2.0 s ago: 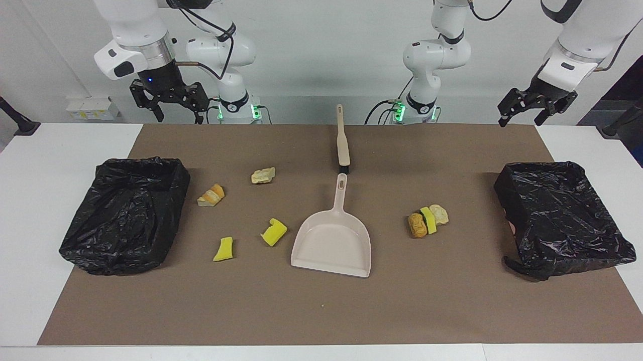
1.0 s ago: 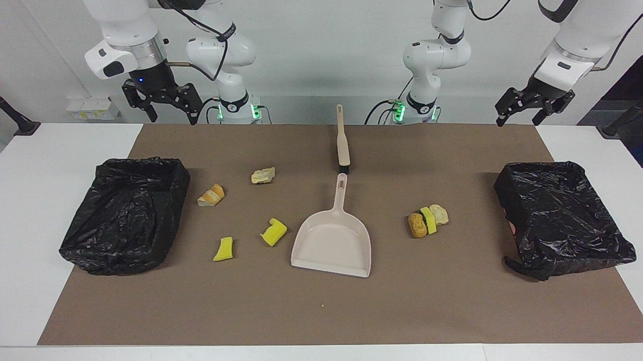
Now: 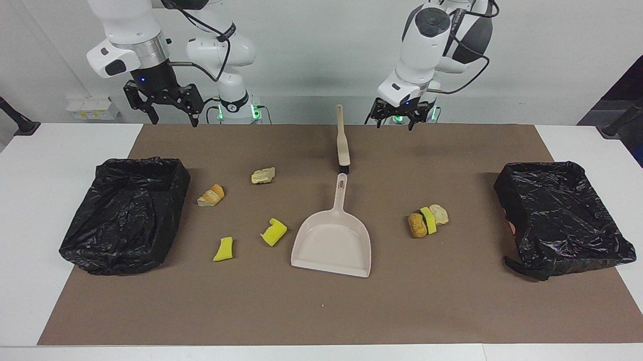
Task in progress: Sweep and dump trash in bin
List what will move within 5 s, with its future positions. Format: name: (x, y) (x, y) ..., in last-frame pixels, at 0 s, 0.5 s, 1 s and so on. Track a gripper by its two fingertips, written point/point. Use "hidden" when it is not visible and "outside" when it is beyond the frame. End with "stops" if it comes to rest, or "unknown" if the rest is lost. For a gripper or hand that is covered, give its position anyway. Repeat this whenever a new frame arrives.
beige dustpan: (333, 238) (333, 238) (333, 238) (333, 238) (333, 238) (333, 238) (333, 238) (333, 238) (333, 238) (339, 238) (351, 238)
beige hand brush: (343, 143) (343, 143) (343, 143) (343, 143) (343, 143) hidden (372, 158) (418, 164) (487, 191) (493, 209) (489, 211)
robot's left gripper: (380, 126)/(409, 128) (341, 124)/(366, 125) (331, 124)/(355, 125) (328, 121)/(350, 123) (330, 124)/(344, 125) (336, 127)/(343, 128) (357, 138)/(363, 138) (406, 135)/(414, 135) (475, 160)/(483, 159) (474, 184)/(481, 182) (472, 186)/(479, 184)
robot's right gripper: (157, 122)/(194, 125) (167, 142)/(204, 144) (193, 175)/(228, 179) (236, 206)/(269, 212) (287, 214)/(318, 220) (319, 215)/(349, 219) (329, 209)/(358, 212) (323, 202)/(351, 204) (325, 201)/(344, 202) (333, 200)/(342, 200) (333, 200)/(341, 198)

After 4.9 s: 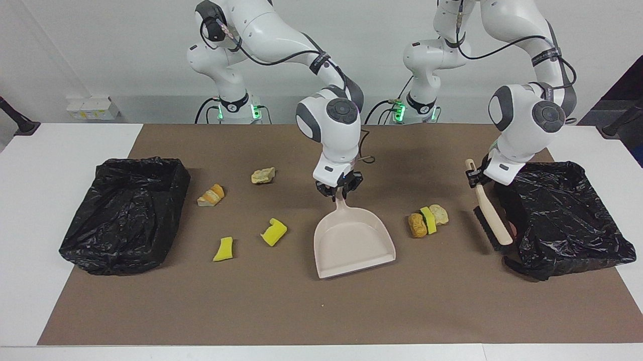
beige dustpan: (352, 238) (346, 239) (337, 235) (331, 233) (331, 229) (337, 225) stops
beige hand brush: (491, 212) (482, 209) (477, 210) (476, 212) (435, 210) (403, 209) (383, 206) (370, 202) (378, 205) (407, 231) (403, 247)
yellow sponge piece: (428, 220) (428, 220) (428, 220) (428, 220) (412, 223) (386, 230) (372, 240) (366, 247) (371, 252) (366, 251) (361, 238)
golden brown bread roll: (417, 226) (417, 226) (417, 226) (417, 226) (403, 231) (383, 240) (380, 248) (380, 252) (381, 255) (380, 254) (378, 247)
pale bread piece: (438, 214) (438, 214) (438, 214) (438, 214) (417, 214) (386, 217) (367, 214) (354, 212) stops
robot's left gripper: (473, 186)/(480, 184) (464, 185)/(471, 183) (460, 186)/(466, 184) (456, 188)/(462, 186) (417, 185)/(424, 184) (389, 186)/(395, 185) (370, 180)/(377, 181) (363, 174)/(371, 174) (366, 174)/(374, 175) (411, 201)/(419, 201) (403, 219)/(411, 220)
robot's right gripper: (334, 200)/(343, 198) (308, 211)/(315, 205) (294, 219)/(298, 211) (289, 224)/(292, 216) (293, 223)/(294, 215) (300, 220)/(300, 212) stops

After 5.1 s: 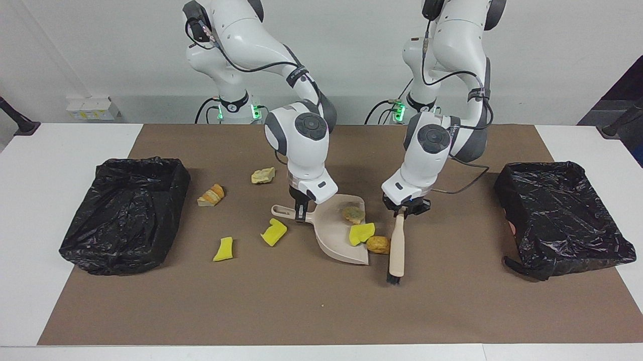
beige dustpan: (337, 227) (336, 226) (337, 224) (336, 224) (328, 226) (316, 229) (305, 233) (284, 235) (246, 229) (192, 215) (137, 196)
beige hand brush: (397, 248) (372, 225) (369, 219) (394, 202) (390, 177) (369, 164) (354, 161) stops
yellow sponge piece: (361, 234) (338, 229) (329, 224) (326, 225) (318, 228) (305, 230) (294, 233) (272, 235) (232, 228) (178, 213) (124, 193)
golden brown bread roll: (378, 245) (359, 231) (350, 229) (348, 228) (341, 230) (329, 232) (317, 236) (296, 239) (256, 233) (201, 218) (145, 199)
pale bread piece: (352, 215) (349, 212) (347, 210) (344, 209) (337, 211) (327, 213) (317, 216) (297, 219) (261, 212) (210, 198) (157, 180)
robot's left gripper: (396, 215)/(404, 217) (371, 192)/(379, 194) (366, 188)/(374, 190) (387, 168)/(395, 168) (379, 146)/(387, 146) (358, 142)/(365, 142) (344, 141)/(351, 141) (342, 142)/(349, 142) (341, 146)/(358, 144) (366, 162)/(391, 158) (421, 164)/(448, 163)
robot's right gripper: (299, 222)/(300, 214) (298, 222)/(299, 214) (301, 220)/(301, 212) (298, 222)/(299, 214) (283, 227)/(284, 218) (269, 226)/(271, 218) (260, 228)/(263, 219) (239, 229)/(242, 220) (196, 222)/(201, 213) (136, 202)/(143, 194) (84, 181)/(92, 173)

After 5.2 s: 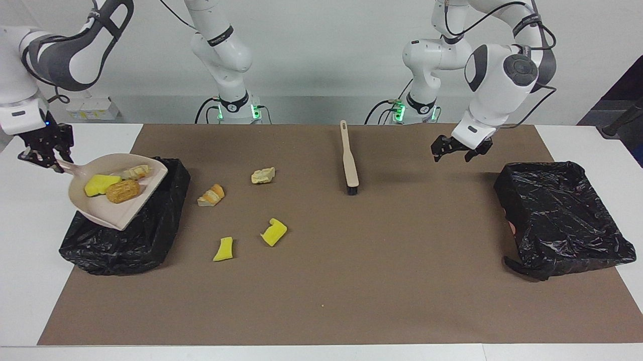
beige dustpan: (115, 188) (97, 186) (109, 190) (86, 186) (76, 185) (68, 183) (99, 190) (142, 202) (204, 225) (274, 247) (326, 256)
yellow sponge piece: (101, 185) (86, 180) (112, 187) (113, 191) (114, 204) (116, 215) hidden hidden (117, 215) stops
golden brown bread roll: (123, 191) (108, 192) (135, 203) (150, 219) (150, 219) (150, 219) hidden hidden (150, 219) stops
pale bread piece: (135, 172) (123, 174) (146, 182) (158, 197) (158, 197) (158, 197) hidden hidden hidden (158, 197) (158, 197)
robot's left gripper: (438, 160)/(466, 159) (461, 137)/(492, 137) (469, 129)/(502, 128) (474, 128)/(507, 127) stops
robot's right gripper: (60, 171)/(68, 164) (40, 164)/(48, 156) (59, 163)/(67, 155) (35, 155)/(44, 147) (31, 150)/(39, 142) (32, 149)/(38, 140) (47, 147)/(55, 139) (96, 166)/(106, 159) (168, 184)/(179, 179) (254, 203)/(265, 200) (307, 211)/(318, 209)

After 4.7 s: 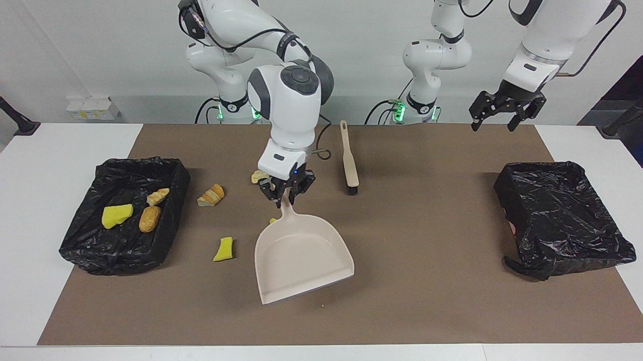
beige dustpan: (300, 253) (341, 258) (353, 256) (364, 255) (364, 254) (362, 254) (359, 259) stops
robot's left gripper: (476, 128)/(510, 128) (476, 128)/(510, 128) (476, 128)/(510, 128) (477, 128)/(510, 128) (477, 128)/(510, 128) (477, 128)/(510, 128) (475, 128)/(509, 128) (472, 143)/(506, 143) (433, 185)/(465, 186) (374, 212)/(405, 215) (351, 213)/(380, 217)
robot's right gripper: (279, 206)/(290, 203) (325, 211)/(335, 210) (342, 209)/(352, 209) (352, 211)/(362, 210) (357, 209)/(366, 208) (353, 213)/(363, 212) (348, 217)/(359, 216) (335, 218)/(361, 217) (312, 193)/(345, 192) (307, 164)/(336, 162) (318, 144)/(344, 141)

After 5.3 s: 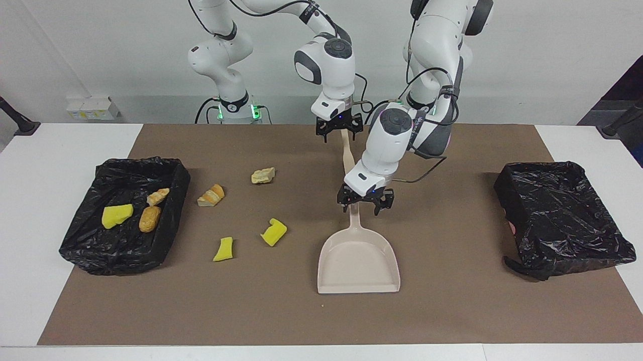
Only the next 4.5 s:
beige dustpan: (359, 259) (359, 259) (360, 261) (372, 265) (386, 244) (388, 224) (388, 220) (386, 214) (375, 205) (368, 202)
beige hand brush: (349, 161) (349, 161) (349, 161) (349, 161) (349, 161) (349, 161) (346, 163) (333, 169) (298, 169) (250, 174)
robot's left gripper: (346, 210)/(375, 213) (343, 208)/(368, 211) (353, 212)/(362, 213) (386, 215)/(396, 219) (424, 205)/(431, 213) (430, 197)/(435, 205) (430, 194)/(435, 202) (432, 192)/(437, 200) (411, 183)/(414, 191) (410, 184)/(413, 191)
robot's right gripper: (327, 142)/(353, 140) (333, 146)/(358, 143) (333, 146)/(358, 144) (334, 147)/(358, 144) (335, 141)/(357, 139) (338, 139)/(354, 137) (341, 140)/(348, 140) (331, 143)/(339, 144) (309, 141)/(316, 142) (266, 145)/(272, 148)

